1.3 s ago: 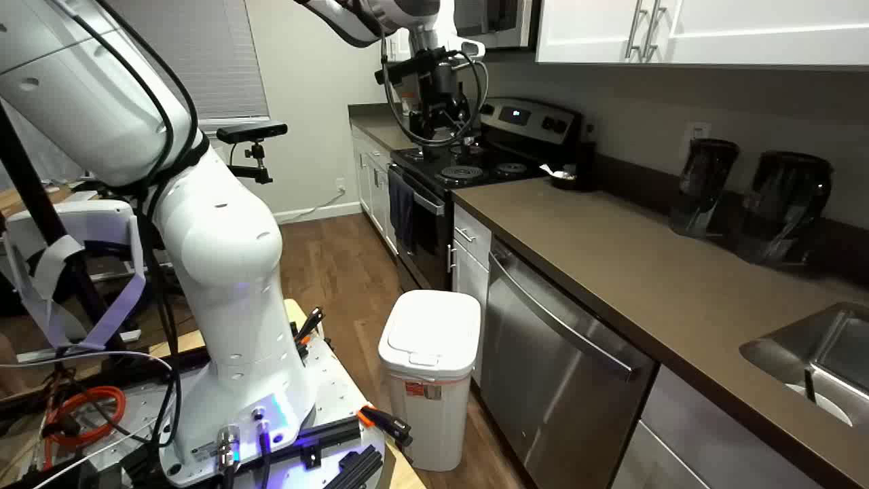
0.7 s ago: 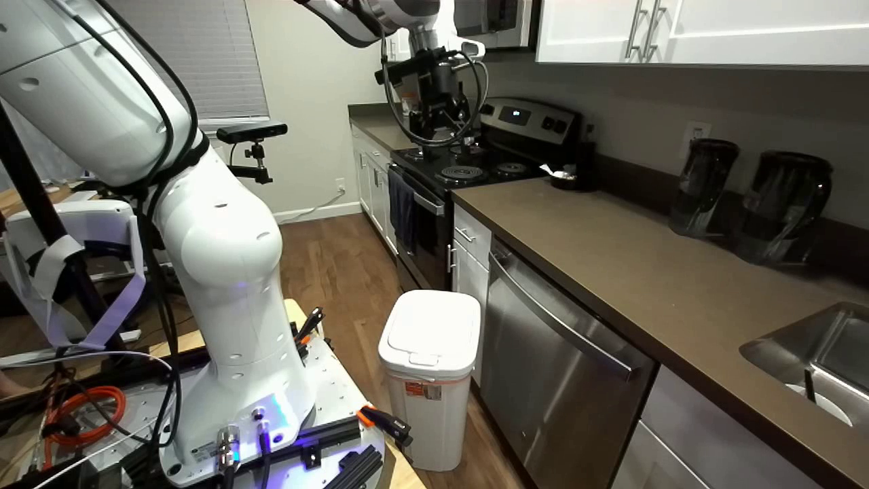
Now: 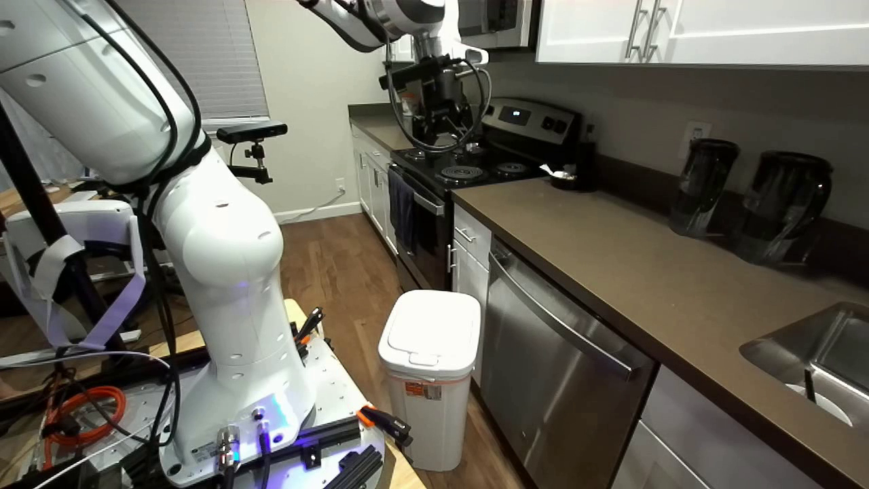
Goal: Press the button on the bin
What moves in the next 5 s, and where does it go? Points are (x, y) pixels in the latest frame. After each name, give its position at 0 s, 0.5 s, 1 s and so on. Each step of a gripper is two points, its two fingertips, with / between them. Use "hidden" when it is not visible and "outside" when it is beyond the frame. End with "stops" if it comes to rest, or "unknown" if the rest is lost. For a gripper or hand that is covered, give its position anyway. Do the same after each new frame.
gripper: (468, 165)/(433, 169) (486, 204)/(451, 204) (476, 244)/(444, 240) (451, 282)/(422, 273) (460, 300)/(432, 292) (456, 315)/(430, 305) (442, 327)/(417, 316) (430, 336)/(406, 324) (432, 337)/(407, 325) (430, 346)/(408, 334) (424, 354)/(399, 341)

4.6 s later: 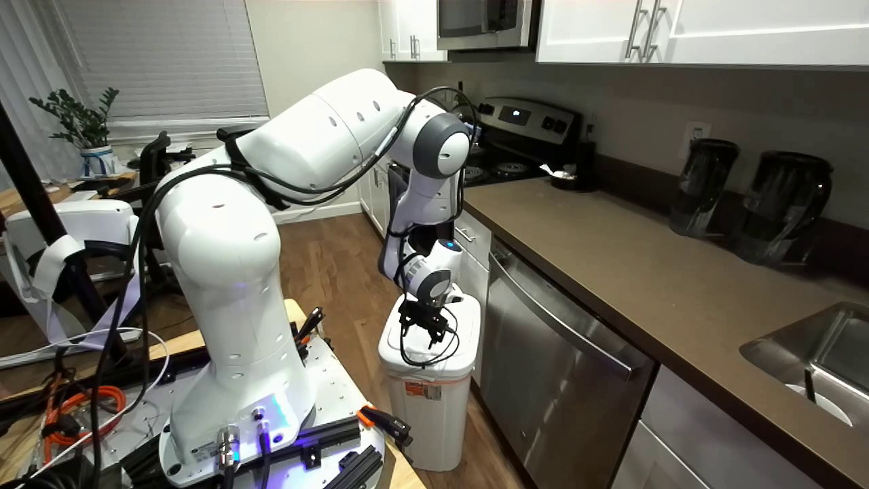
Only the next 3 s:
white bin lid: (433, 323) (433, 321) (436, 292) (439, 273) stops
gripper: (429, 347)/(406, 335) (423, 356)/(399, 343) (424, 366)/(400, 352) (427, 364)/(403, 350) (428, 347)/(405, 332) (429, 327)/(405, 310) (423, 312)/(400, 295)

